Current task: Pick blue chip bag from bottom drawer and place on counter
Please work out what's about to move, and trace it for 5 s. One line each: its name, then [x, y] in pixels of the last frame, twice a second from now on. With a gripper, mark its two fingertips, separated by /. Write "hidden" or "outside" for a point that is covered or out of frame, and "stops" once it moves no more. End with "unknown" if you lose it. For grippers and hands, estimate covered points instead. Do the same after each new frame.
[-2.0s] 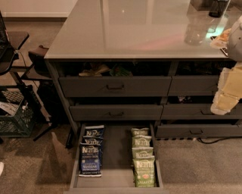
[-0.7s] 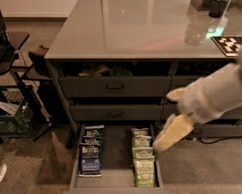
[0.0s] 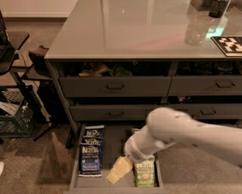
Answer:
white gripper with yellow fingers: [110, 181]/[127, 146] [100, 175]/[118, 146] [91, 167]/[112, 144] [92, 172]/[114, 147] [94, 172]/[116, 146] [102, 168]/[121, 138] [106, 163]/[121, 131] [113, 158]/[127, 129] [115, 158]/[128, 131] [115, 160]/[126, 134] [113, 163]/[124, 138]

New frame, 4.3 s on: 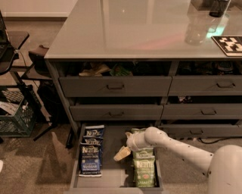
blue chip bag: [90, 160] [90, 160] [90, 160] [90, 160] [90, 160] [90, 160] [90, 160] [90, 160] [90, 160] [90, 162] [88, 167]
white gripper with yellow fingers: [115, 159]/[127, 133] [114, 162]/[125, 137] [112, 165]/[123, 141] [109, 169]/[119, 146] [104, 173]/[113, 149] [98, 175]/[107, 149] [95, 175]/[105, 149] [93, 174]/[105, 148] [91, 175]/[103, 149] [89, 175]/[99, 152] [88, 171]/[95, 157]

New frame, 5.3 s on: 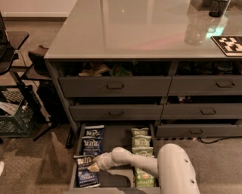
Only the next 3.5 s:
blue chip bag: [87, 171] [89, 171] [92, 171] [107, 160] [123, 150] [127, 145] [123, 142] [118, 139]
white gripper with yellow fingers: [88, 168]/[92, 160] [91, 166]/[94, 160] [94, 164]/[96, 161] [110, 155]/[112, 152] [126, 146]/[128, 142] [131, 140]/[134, 136] [127, 136]/[129, 132] [122, 135]/[124, 129]

